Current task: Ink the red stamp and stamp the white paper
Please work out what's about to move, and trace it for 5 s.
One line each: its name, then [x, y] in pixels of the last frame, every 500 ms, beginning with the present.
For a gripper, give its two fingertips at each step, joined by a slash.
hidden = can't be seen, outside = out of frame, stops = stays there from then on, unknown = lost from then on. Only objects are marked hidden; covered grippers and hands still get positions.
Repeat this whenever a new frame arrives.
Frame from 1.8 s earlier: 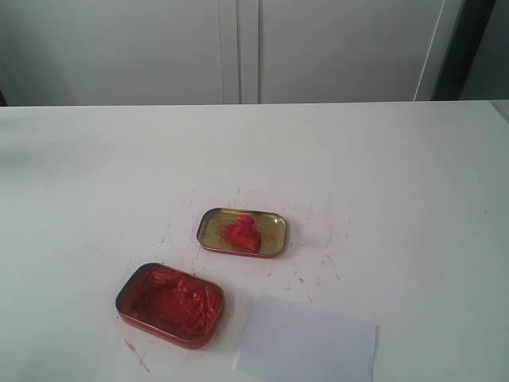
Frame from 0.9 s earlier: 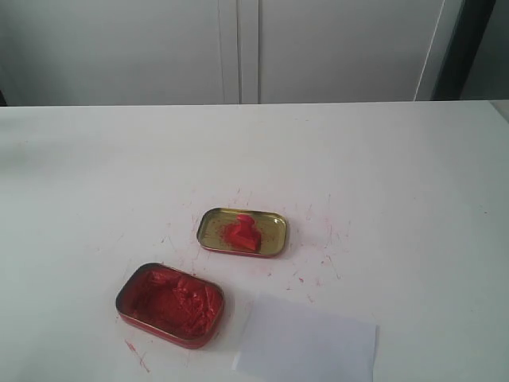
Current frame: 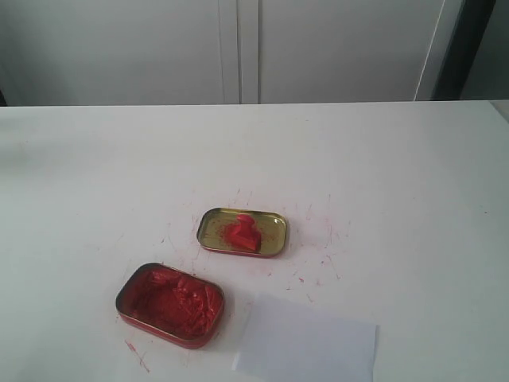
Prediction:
robot's right gripper: outside outside outside outside outside [492, 158]/[492, 158] [445, 167]/[445, 167] [348, 170]/[349, 170] [273, 196]/[273, 196] [231, 215]/[235, 211] [230, 214]/[241, 202]

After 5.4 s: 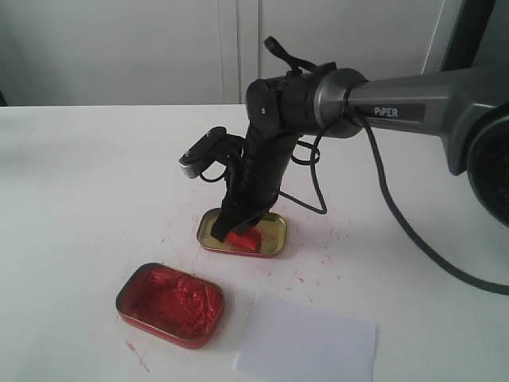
red stamp: [245, 233] [245, 233] [247, 232] [245, 221] [241, 207] [208, 232] [172, 275] [159, 294] stops
robot's right gripper: [236, 233]/[246, 221] [237, 236]/[247, 223] [244, 235]/[248, 230] [241, 218]/[245, 212] [239, 204]/[243, 199] [204, 229]/[210, 223] [160, 279]/[167, 271] [152, 297]/[160, 289] [155, 287]/[162, 280] [159, 291]/[166, 283] [159, 288]/[166, 281]

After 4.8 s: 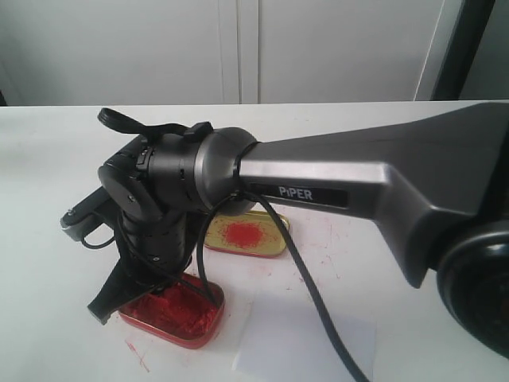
red stamp: [161, 295] [163, 298] [164, 298] [163, 296] [162, 293] [162, 287] [165, 279] [164, 293] [167, 295] [161, 285] [158, 274]
red ink paste tin: [170, 305] [170, 305] [170, 305] [170, 303] [170, 300] [169, 296] [169, 293] [166, 307] stops
robot's right gripper: [159, 288]/[166, 281] [161, 294]/[168, 286] [172, 307]/[178, 300] [170, 305]/[177, 298] [167, 294]/[174, 287] [159, 284]/[166, 277] [158, 279]/[166, 273] [155, 291]/[163, 286] [160, 293]/[168, 288] [157, 288]/[165, 284] [150, 272]/[158, 268]

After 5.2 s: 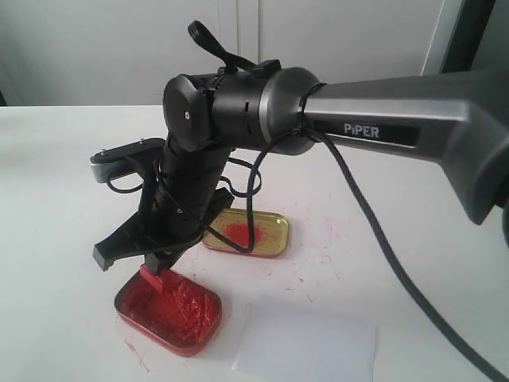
red stamp: [157, 270] [200, 281] [241, 290] [282, 316] [300, 329] [301, 333] [301, 339] [301, 339] [303, 340] [301, 339] [300, 329]
robot's right gripper: [152, 269]/[161, 264] [192, 281]/[200, 276] [231, 288]/[240, 281] [270, 312]/[278, 305] [287, 327]/[294, 321] [295, 323]/[303, 317] [295, 344]/[304, 339] [295, 344]/[303, 338] [292, 338]/[300, 333] [291, 334]/[300, 330] [294, 321]/[303, 318]

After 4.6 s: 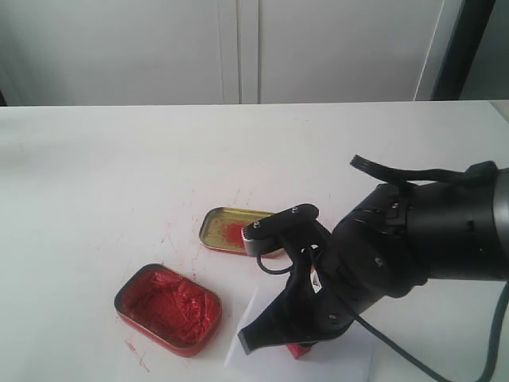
red stamp: [300, 339] [300, 327] [302, 314] [301, 314] [304, 313] [302, 311] [305, 281] [316, 260] [328, 268] [329, 277] [333, 277]
white paper sheet: [305, 344] [305, 337] [305, 331] [304, 331] [306, 330] [301, 335] stops
robot's right gripper: [290, 333]/[298, 328] [291, 321]/[301, 318] [293, 309]/[302, 307] [300, 311]/[308, 310] [297, 309]/[305, 309] [287, 313]/[294, 313] [288, 279]/[294, 280] [314, 244]/[320, 247] [319, 265]/[324, 268] [320, 269]/[325, 272] [317, 265]/[335, 275]

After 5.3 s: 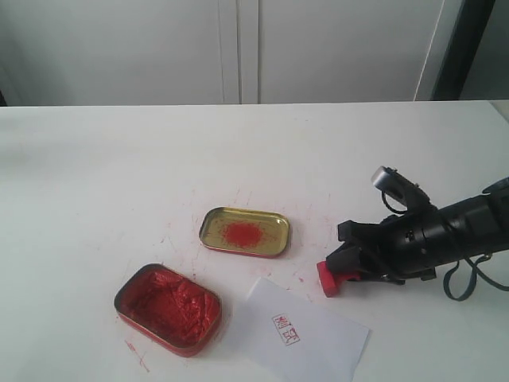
robot's right gripper: [322, 263]/[341, 273] [342, 229]/[363, 237] [348, 209]/[367, 215] [388, 231]/[389, 231] [453, 253]/[453, 253] [470, 238]/[470, 238] [507, 229]/[507, 229] outside outside outside outside

